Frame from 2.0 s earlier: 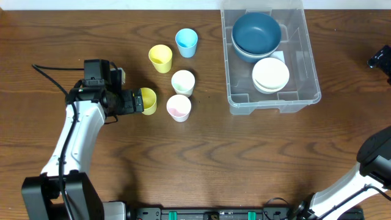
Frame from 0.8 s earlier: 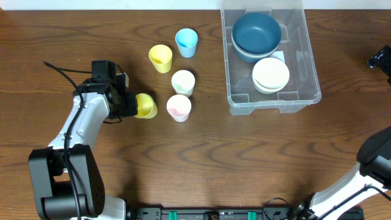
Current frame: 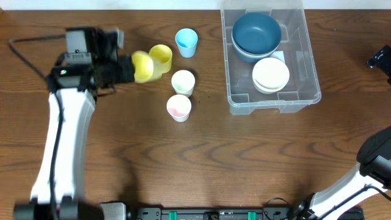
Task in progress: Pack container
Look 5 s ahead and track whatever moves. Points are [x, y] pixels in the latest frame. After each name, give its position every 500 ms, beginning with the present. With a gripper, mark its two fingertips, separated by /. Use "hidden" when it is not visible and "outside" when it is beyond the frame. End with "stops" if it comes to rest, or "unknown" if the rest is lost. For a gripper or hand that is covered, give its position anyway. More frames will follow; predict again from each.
yellow cup: [147, 67] [235, 70] [244, 76] [244, 81] [248, 89] [250, 94] stops
yellow cup: [161, 59] [161, 59] [161, 59] [161, 59] [161, 59] [161, 59] [160, 60] [160, 60] [158, 58] [230, 65] [245, 76]
left gripper: [137, 68]/[132, 70] [224, 74]/[219, 75] [237, 79]/[232, 79] [230, 77]/[225, 78] [188, 63]/[181, 65] [159, 56]/[152, 58] [159, 60]/[151, 61] [160, 61]/[151, 62] [156, 57]/[150, 59] [218, 67]/[213, 68] [239, 76]/[233, 77]

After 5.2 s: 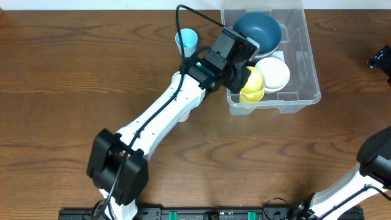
yellow cup: [251, 80] [251, 85] [251, 89] stops
pale green cup: [183, 83] [183, 83] [183, 83] [183, 83] [183, 83] [183, 83] [184, 84] [236, 73] [242, 78] [247, 84] [252, 89]
left gripper: [248, 79]/[241, 81] [215, 67]/[207, 69] [183, 54]/[174, 57] [164, 59]/[156, 62] [172, 69]/[164, 72] [180, 80]/[172, 82] [180, 80]/[174, 82] [225, 73]/[219, 75] [210, 69]/[203, 72] [195, 66]/[187, 68] [181, 62]/[171, 65]

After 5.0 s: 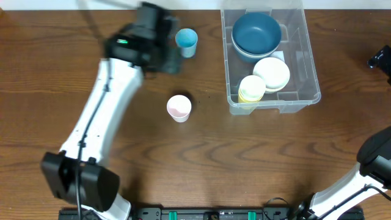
yellow cup: [250, 94] [250, 94] [250, 94] [250, 94] [250, 94] [250, 94] [250, 94] [250, 94] [245, 95] [237, 97] [233, 98]
yellow cup: [251, 91] [251, 91] [251, 91] [251, 91] [251, 91] [251, 91] [251, 91] [251, 91] [246, 92] [238, 94] [233, 95]
pale green cup: [252, 89] [252, 89] [252, 89] [252, 89] [252, 89] [252, 89] [252, 89] [252, 89] [247, 90] [239, 92] [234, 93]
pink cup: [179, 108] [179, 108] [179, 108] [178, 100] [183, 56] [233, 55] [240, 58] [237, 60] [234, 64] [230, 68] [227, 70]
clear plastic bin: [269, 57] [269, 57] [269, 57] [269, 57] [269, 57] [269, 57] [269, 57] [269, 57] [265, 59] [259, 61] [256, 62]
left gripper: [181, 62]/[171, 65] [165, 83]/[156, 87] [175, 99]/[168, 103] [175, 97]/[168, 99] [179, 53]/[173, 56] [231, 56]/[223, 56] [241, 59]/[231, 59] [239, 61]/[230, 61] [237, 60]/[228, 59] [234, 54]/[224, 55] [210, 25]/[200, 29]

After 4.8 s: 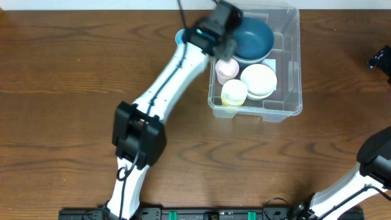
light blue cup: [186, 43] [186, 43] [186, 43] [186, 44] [186, 46] [186, 48] [194, 31] [217, 40] [229, 58] [229, 65] [229, 67]
left gripper: [232, 51]/[222, 52] [187, 25]/[178, 29] [177, 29]/[170, 33] [182, 33]/[175, 37] [182, 36]/[176, 39] [183, 39]/[176, 42] [189, 27]/[183, 30] [212, 37]/[206, 38] [225, 50]/[218, 52] [228, 54]/[217, 54] [219, 53]/[209, 54]

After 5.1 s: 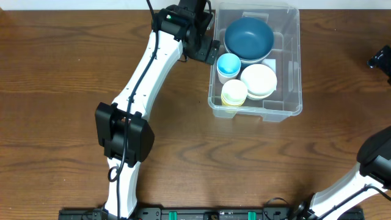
left gripper: [216, 53]/[206, 54] [214, 61]/[203, 61] [166, 75]/[180, 72] [118, 89]/[156, 84] [81, 103]/[136, 96] [91, 117]/[131, 112] [98, 123]/[134, 119] stops

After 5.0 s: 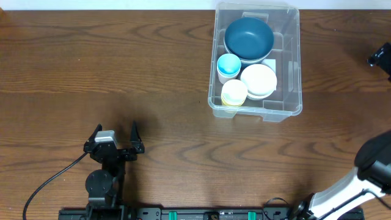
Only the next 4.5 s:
right gripper: [368, 61]/[372, 65] [345, 66]/[362, 39] [331, 92]/[374, 104] [301, 111]/[341, 112] [293, 116]/[331, 116] [283, 122]/[320, 119] stops

